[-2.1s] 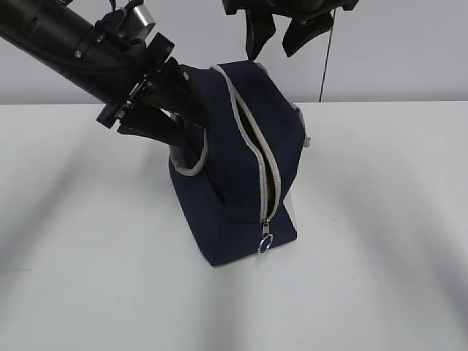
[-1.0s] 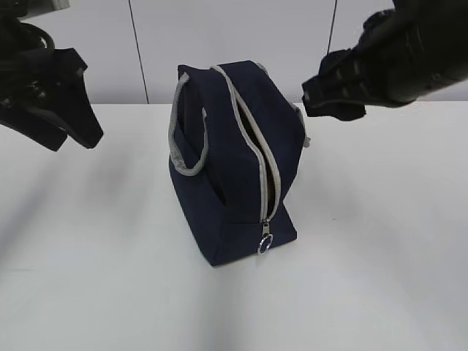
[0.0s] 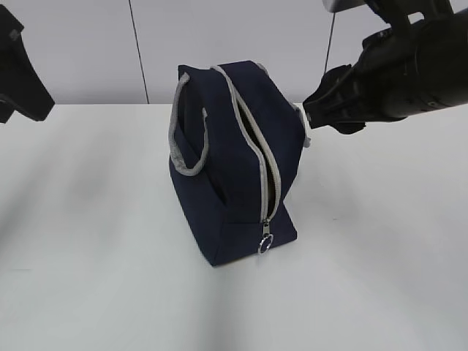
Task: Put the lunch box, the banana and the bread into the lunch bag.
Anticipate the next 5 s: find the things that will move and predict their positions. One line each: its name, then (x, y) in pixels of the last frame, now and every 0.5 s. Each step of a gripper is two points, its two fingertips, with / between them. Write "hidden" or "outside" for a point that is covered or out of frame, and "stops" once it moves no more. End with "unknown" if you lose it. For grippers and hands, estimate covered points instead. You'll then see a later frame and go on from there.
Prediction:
robot's left gripper: (38, 110)/(70, 104) (2, 109)/(35, 105) outside outside outside stops
robot's right gripper: (308, 111)/(333, 100) (308, 112)/(333, 100) (304, 107)/(329, 96) (303, 130)/(327, 118) (305, 132)/(329, 120) (314, 163)/(338, 150) (320, 187)/(343, 170) stops

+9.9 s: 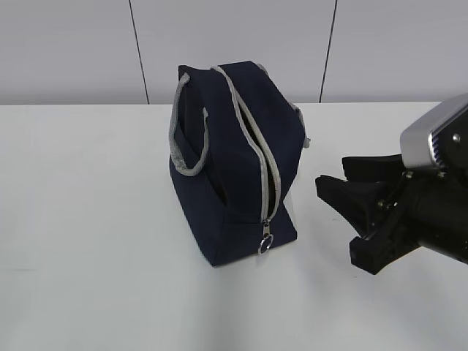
robot's right gripper: (319, 186)/(342, 169) (319, 186)/(342, 169) (319, 186)/(342, 169) (319, 186)/(342, 169) (321, 190)/(343, 173) (321, 190)/(343, 173) (321, 193)/(344, 176) (324, 205)/(346, 187) stops

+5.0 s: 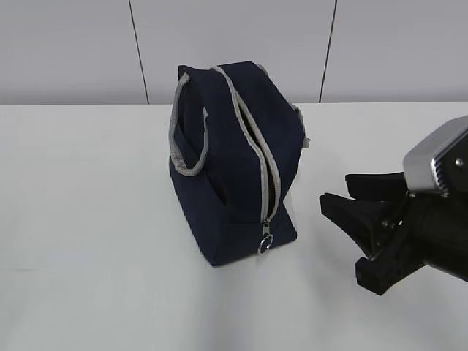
robot's right gripper: (323, 204)/(346, 186) (328, 223)/(349, 204) (316, 228)/(337, 210) (309, 241)/(329, 223) (298, 251)/(317, 234) (281, 276)/(299, 259) (264, 286)/(287, 266) (254, 256)/(278, 239) (243, 260)/(266, 242) (235, 263)/(258, 244) (227, 266)/(249, 246)

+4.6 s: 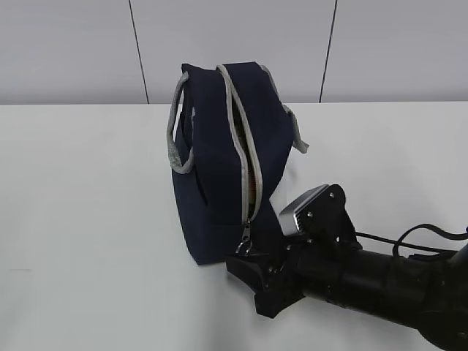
robot's right gripper: (231, 261)/(254, 241) (226, 267)/(248, 247) (227, 264)/(249, 246) (227, 262)/(250, 245) (227, 262)/(247, 247) (233, 259)/(249, 248) (236, 257)/(248, 250) (238, 257)/(250, 250) (242, 255)/(248, 251) (245, 254)/(245, 254) (246, 243)/(246, 243)

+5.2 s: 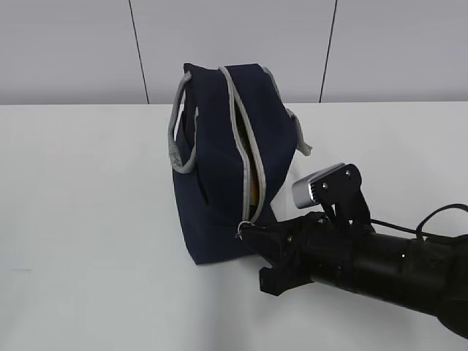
navy lunch bag with grey zipper: (232, 162) (230, 155) (227, 148) (225, 144) (223, 141) (220, 140) (215, 140) (209, 141) (207, 143) (205, 148) (204, 153)
robot's left gripper: outside outside outside outside outside outside outside/(21, 198) (77, 137)/(99, 139) (155, 131)/(175, 136) (171, 125)/(178, 127) (172, 156)/(172, 156)
robot's right gripper: (247, 235)/(247, 235) (254, 207)/(254, 207) (240, 152)/(240, 152) (232, 102)/(232, 102) (233, 57)/(233, 57) (221, 62)/(221, 62) (212, 65)/(212, 65) (201, 65)/(201, 65) (195, 50)/(195, 50) (191, 45)/(191, 45) (209, 51)/(209, 51)

